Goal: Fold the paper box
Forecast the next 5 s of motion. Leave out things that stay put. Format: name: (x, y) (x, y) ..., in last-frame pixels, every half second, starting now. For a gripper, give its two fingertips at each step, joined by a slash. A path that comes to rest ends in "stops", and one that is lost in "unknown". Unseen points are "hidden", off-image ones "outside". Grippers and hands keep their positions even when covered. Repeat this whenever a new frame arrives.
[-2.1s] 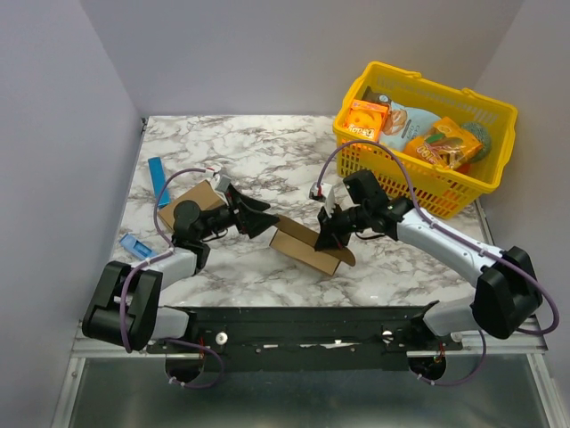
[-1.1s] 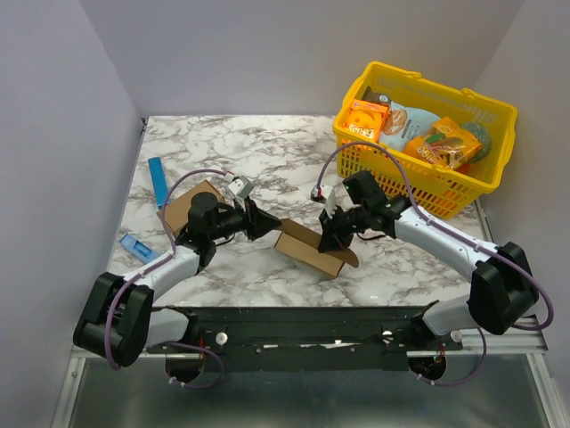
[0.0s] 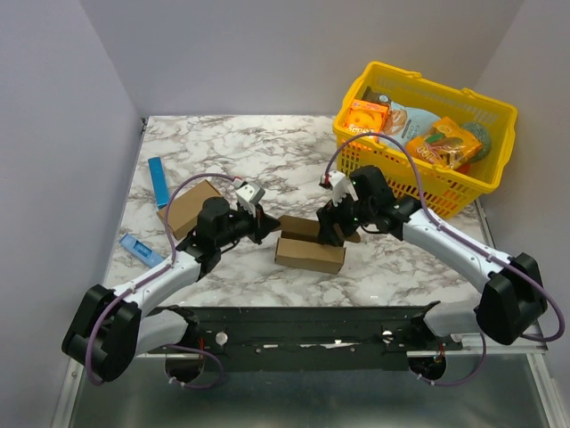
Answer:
robot's right gripper: (317, 239)/(332, 222) (324, 237)/(342, 221) (343, 239)/(360, 230) (350, 239)/(350, 239) (339, 239)/(360, 230) (320, 256)/(336, 235) (312, 269)/(320, 252) (311, 256)/(320, 244) (310, 254)/(320, 242) (311, 248)/(321, 238) (312, 245)/(322, 236)

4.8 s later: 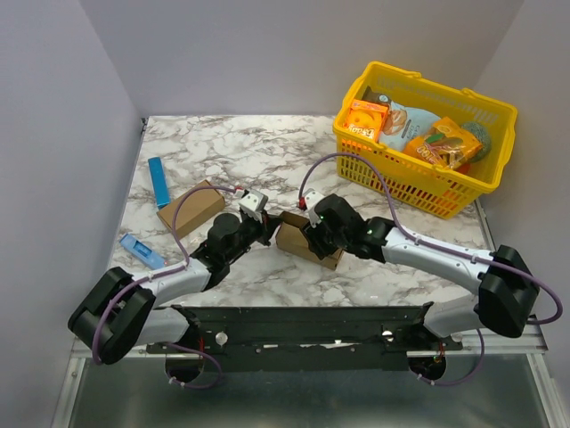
robot's right gripper: (312, 246)/(322, 237) (312, 244)/(322, 236) (313, 243)/(323, 235) (313, 242)/(323, 234) (313, 242)/(323, 234) (314, 242)/(324, 234) (314, 241)/(326, 232) (322, 239)/(343, 223) (358, 241)/(377, 233) (357, 238)/(367, 233) (357, 236)/(357, 235)

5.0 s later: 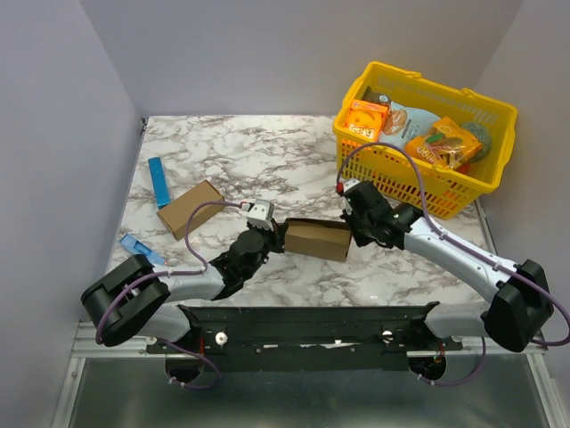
brown cardboard box with flaps: (317, 239) (318, 240) (318, 241) (318, 240) (321, 239) (325, 238) (330, 237) (334, 235) (336, 234) stops
robot's left gripper: (286, 227)/(286, 227) (287, 227)/(287, 227) (287, 228)/(287, 228) (286, 229)/(286, 229) (288, 229)/(288, 229) (292, 229)/(292, 229) (293, 229)/(293, 229) (295, 230)/(295, 230) (296, 229)/(296, 229) (301, 228)/(301, 228) (301, 228)/(301, 228)
robot's right gripper: (357, 236)/(357, 235) (354, 233)/(357, 231) (356, 234)/(360, 232) (353, 235)/(353, 235) (354, 233)/(354, 233) (357, 230)/(357, 230) (360, 227)/(360, 227) (363, 226)/(363, 226) (364, 224)/(364, 224) (370, 231)/(372, 231) (372, 228)/(378, 228)

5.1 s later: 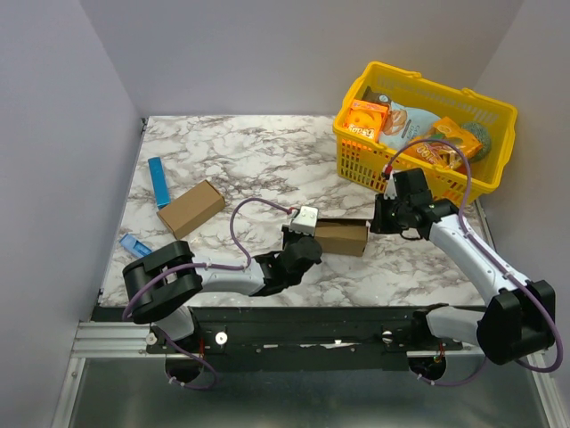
brown cardboard box with flaps: (339, 236) (338, 232) (334, 229) (332, 227) (333, 227) (334, 224) stops
robot's left gripper: (302, 228)/(302, 228) (293, 229)/(304, 232) (271, 227)/(297, 233) (272, 229)/(296, 237) (283, 209)/(304, 215) (292, 210)/(308, 216) (301, 207)/(309, 210) (305, 205)/(306, 205) stops
robot's right gripper: (372, 228)/(378, 228) (373, 226)/(373, 226) (368, 228)/(368, 228) (370, 227)/(370, 227) (370, 227)/(370, 227) (370, 227)/(370, 227) (369, 227)/(369, 227) stops

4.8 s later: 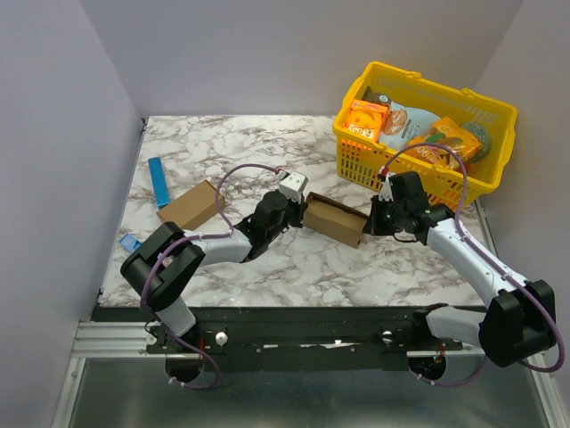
brown cardboard box with flaps: (335, 220) (339, 224) (342, 226) (342, 226) (342, 226) (342, 226) (341, 228) (340, 228) (336, 242) stops
robot's left gripper: (308, 204)/(308, 204) (313, 207)/(313, 207) (316, 207)/(316, 207) (316, 208)/(316, 208) (316, 208)/(316, 208) (316, 208)/(316, 208) (316, 209)/(316, 209) (316, 209)/(316, 209) (310, 209)/(318, 213) (296, 210)/(314, 219) (301, 185)/(323, 193)
robot's right gripper: (364, 230)/(364, 230) (357, 234)/(379, 233) (350, 223)/(375, 210) (339, 221)/(360, 208) (339, 231)/(350, 225) (333, 218)/(352, 210) (349, 202)/(364, 202) (354, 210)/(369, 213) (360, 225)/(375, 229) (356, 226)/(377, 230) (357, 223)/(385, 228)

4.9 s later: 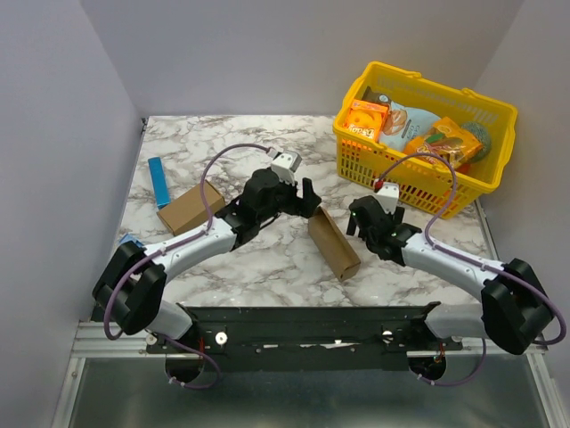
robot's left gripper: (298, 190)/(320, 199) (310, 193)/(329, 199) (314, 199)/(327, 203) (317, 202)/(326, 205) (319, 206)/(323, 207) (316, 209)/(319, 210) stops
robot's right gripper: (356, 223)/(384, 228) (361, 221)/(384, 224) (344, 236)/(362, 231) (337, 236)/(347, 232) (335, 241)/(341, 238) (333, 242)/(338, 239) (327, 243)/(337, 239) (325, 246)/(347, 236) (334, 258)/(356, 248) (339, 260)/(354, 253) (339, 259)/(354, 254)

